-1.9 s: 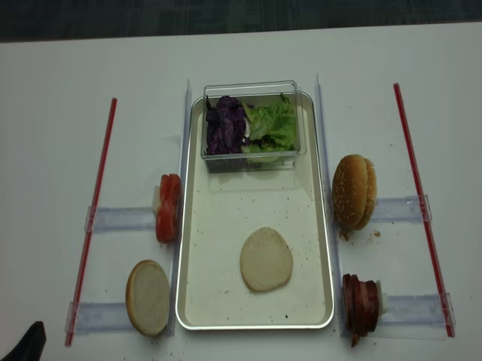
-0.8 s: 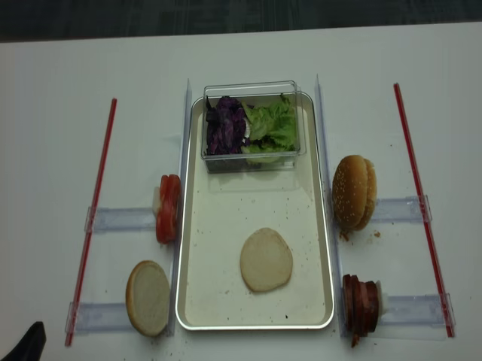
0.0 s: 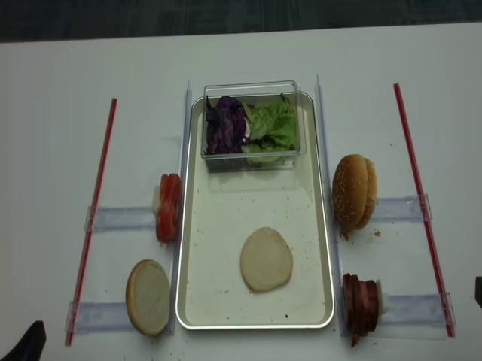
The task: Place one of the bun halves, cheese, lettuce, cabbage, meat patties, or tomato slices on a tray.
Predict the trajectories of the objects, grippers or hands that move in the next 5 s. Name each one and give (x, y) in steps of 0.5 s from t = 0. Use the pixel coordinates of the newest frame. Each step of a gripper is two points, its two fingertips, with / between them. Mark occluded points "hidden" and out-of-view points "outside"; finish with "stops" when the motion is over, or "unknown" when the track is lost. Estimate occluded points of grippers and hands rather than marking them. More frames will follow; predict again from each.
right gripper: outside outside outside outside (401, 149)/(456, 147) (395, 135)/(447, 135) (388, 123)/(437, 126) (365, 112)/(413, 114) (316, 110)/(362, 107) (261, 122)/(304, 114) (252, 132)/(290, 123)

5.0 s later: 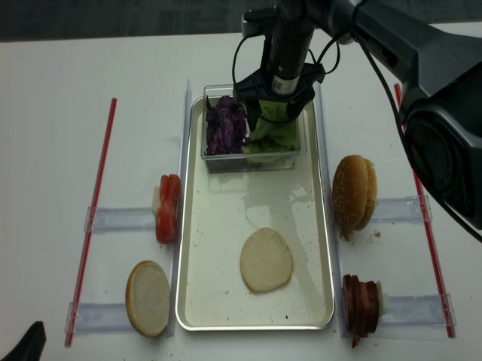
green lettuce leaf: (273, 120) (273, 123) (272, 124) (272, 125) (273, 123) (270, 107) (273, 99) (292, 119) (311, 142) (317, 173) (293, 201)
right gripper: (252, 132)/(290, 123) (255, 135)/(288, 127) (269, 132)/(278, 129) (272, 131)/(276, 130) (273, 129)/(276, 129) (267, 109)/(271, 109) (268, 99)/(271, 98) (288, 120)/(292, 119) (307, 143)/(311, 142) (313, 175)/(316, 173) (288, 203)/(292, 201)

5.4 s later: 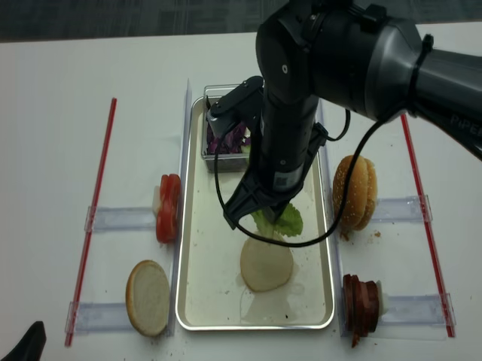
green lettuce leaf: (276, 221) (271, 228) (270, 229) (269, 244) (269, 249) stops
right gripper: (271, 223)/(275, 221) (265, 230)/(270, 228) (263, 231)/(271, 227) (255, 238)/(283, 217) (252, 240)/(287, 214) (265, 222)/(301, 198) (298, 183)/(336, 165) (354, 153)/(394, 143) (408, 127)/(449, 126) (420, 156)/(467, 154) (443, 247)/(480, 245)

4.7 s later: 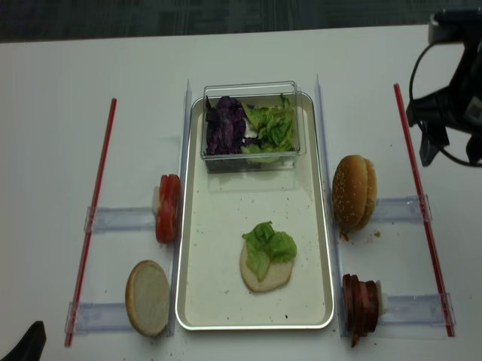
right gripper: (425, 166)/(473, 164) (448, 267)/(480, 265) outside outside outside outside outside outside outside outside outside

